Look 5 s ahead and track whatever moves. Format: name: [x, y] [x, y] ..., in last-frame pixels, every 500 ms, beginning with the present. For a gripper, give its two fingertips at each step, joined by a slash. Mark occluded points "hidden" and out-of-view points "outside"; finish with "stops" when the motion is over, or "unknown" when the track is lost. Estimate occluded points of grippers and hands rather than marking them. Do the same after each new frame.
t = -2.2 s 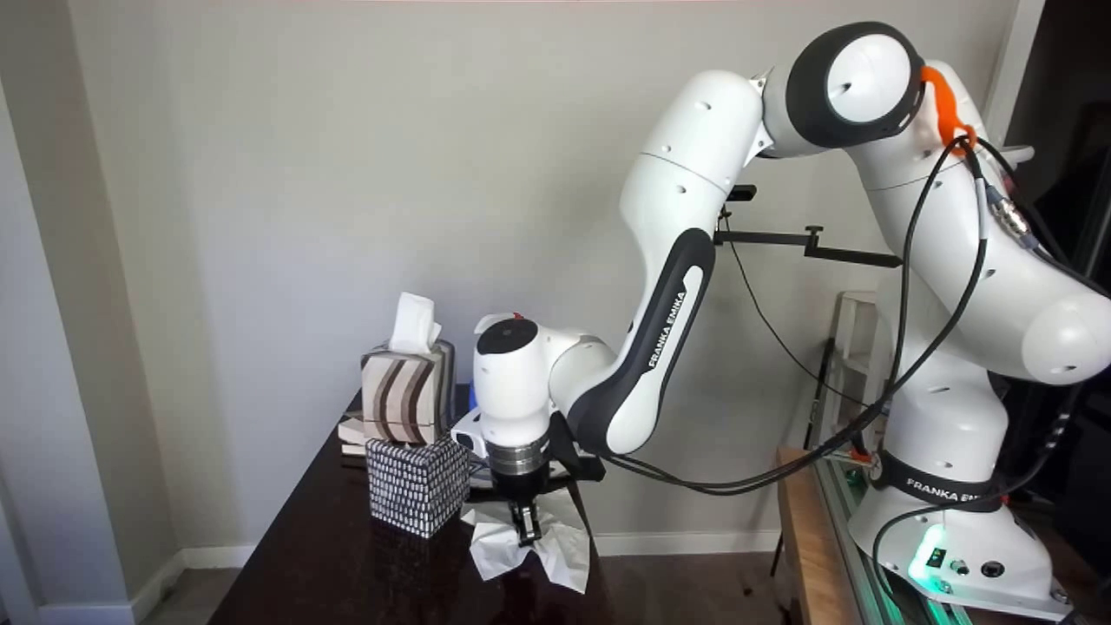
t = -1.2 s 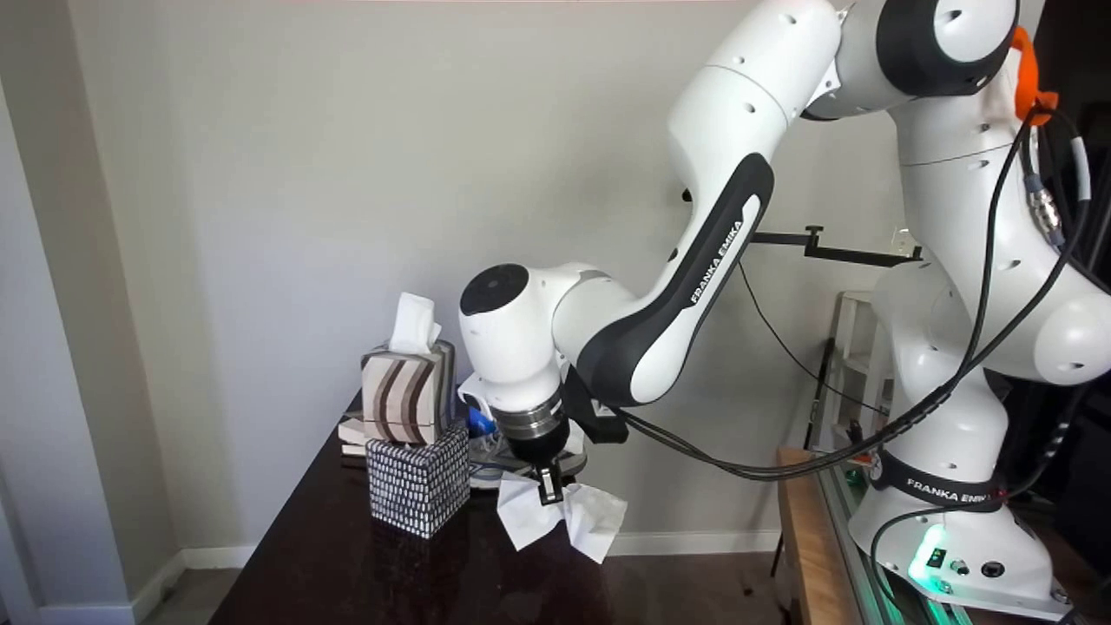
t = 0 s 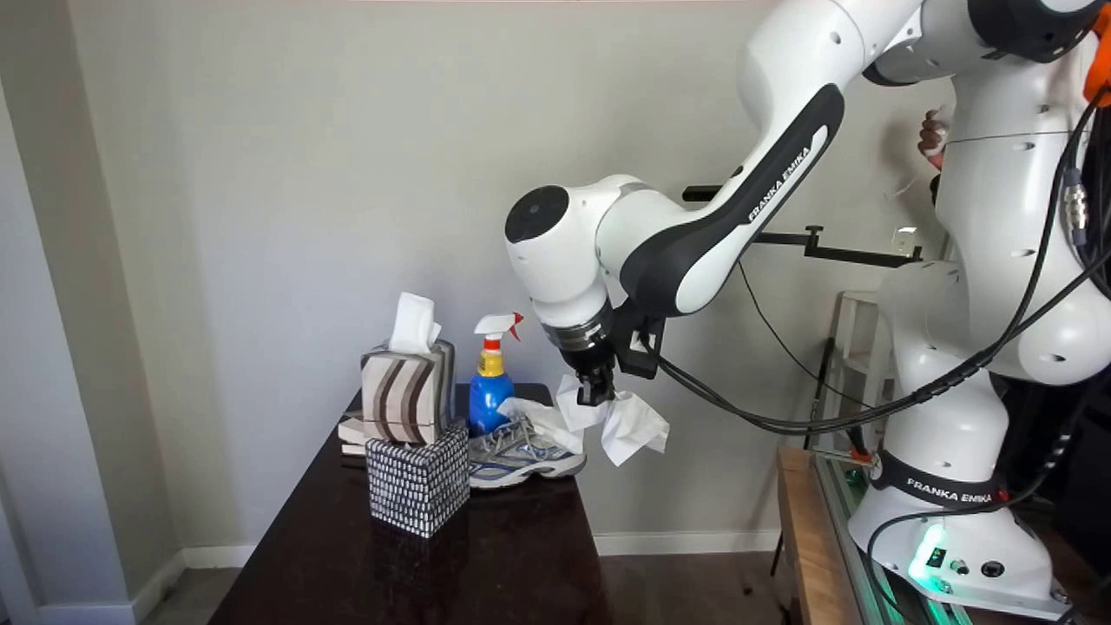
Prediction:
white tissue: [613, 418] [613, 418] [604, 417] [595, 415] [586, 411] [578, 407] [569, 420] [565, 420] [568, 402] [567, 395] [559, 410]
gripper: [606, 394]/[606, 395] [606, 393]/[606, 394] [602, 390]/[602, 390] [589, 387]/[589, 387] [590, 389]/[590, 390] [581, 387]/[581, 387] [575, 402]/[574, 402] [567, 405]/[567, 405] [570, 379]/[570, 379] [567, 373]/[567, 373] [560, 393]/[560, 394]

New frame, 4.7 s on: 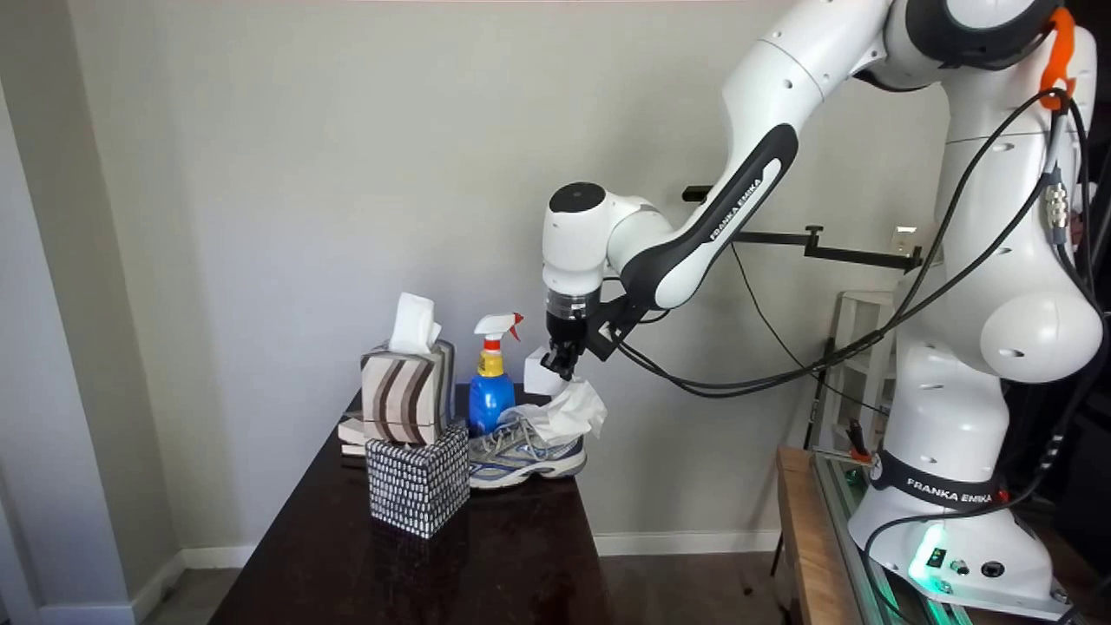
white tissue: [566, 396] [556, 417] [558, 426] stops
gripper: [565, 376]/[565, 376] [556, 400]/[555, 401] [547, 414]/[547, 415] [542, 429]/[542, 429] [542, 432]/[542, 432] [546, 422]/[537, 434] [538, 416]/[531, 425] [535, 409]/[527, 418] [547, 394]/[527, 419] [564, 402]/[549, 422] [556, 407]/[554, 409]

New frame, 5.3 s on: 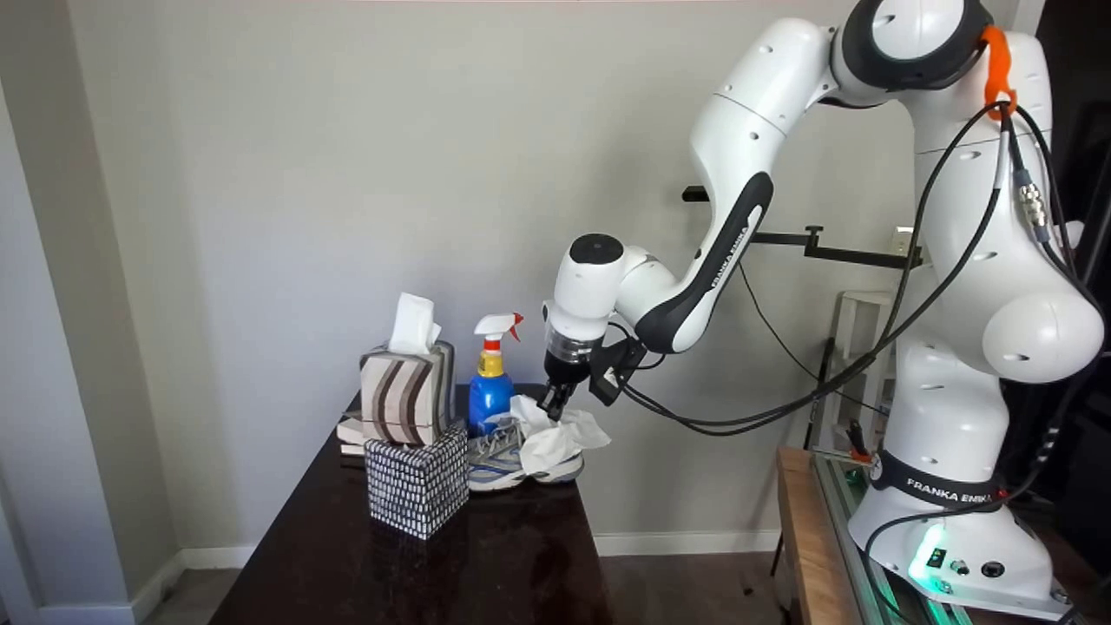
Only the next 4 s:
white tissue: [557, 434] [556, 436] [547, 436] [540, 436] [540, 433] [540, 429] stops
gripper: [553, 416]/[552, 416] [543, 435]/[543, 435] [539, 439]/[538, 439] [538, 424]/[529, 438] [528, 424]/[527, 424] [527, 418]/[526, 419] [537, 406]/[523, 423] [539, 411]/[530, 422] [553, 406]/[542, 420]

